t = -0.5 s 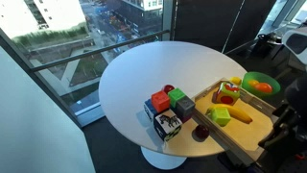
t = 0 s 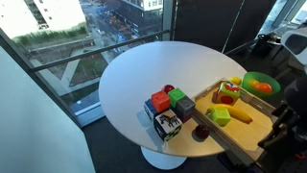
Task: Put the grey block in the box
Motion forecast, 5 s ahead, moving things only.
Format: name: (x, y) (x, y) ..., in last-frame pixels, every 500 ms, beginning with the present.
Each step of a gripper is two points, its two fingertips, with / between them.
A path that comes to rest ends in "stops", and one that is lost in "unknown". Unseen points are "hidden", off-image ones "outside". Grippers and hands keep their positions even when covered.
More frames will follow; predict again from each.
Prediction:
gripper: (277, 116)/(264, 145) (262, 110)/(247, 137) (238, 95)/(221, 116) (217, 92)/(199, 109) (206, 93)/(187, 107) (205, 93)/(186, 105) (206, 93)/(188, 103) (201, 95)/(183, 105) (197, 96)/(180, 105) (196, 98)/(180, 108) (192, 102)/(183, 108)

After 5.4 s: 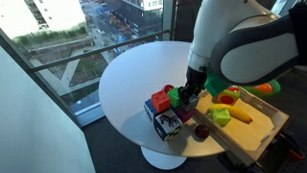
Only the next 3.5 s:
grey block: (189, 102) (202, 98) (215, 94) (220, 93) (210, 100) (203, 104) stops
gripper: (194, 98)/(186, 103) (207, 89)/(198, 93) (222, 86)/(212, 90) (230, 86)/(221, 92) (235, 80)/(219, 89) (244, 80)/(226, 89) (264, 65)/(244, 76) (276, 55)/(254, 65)

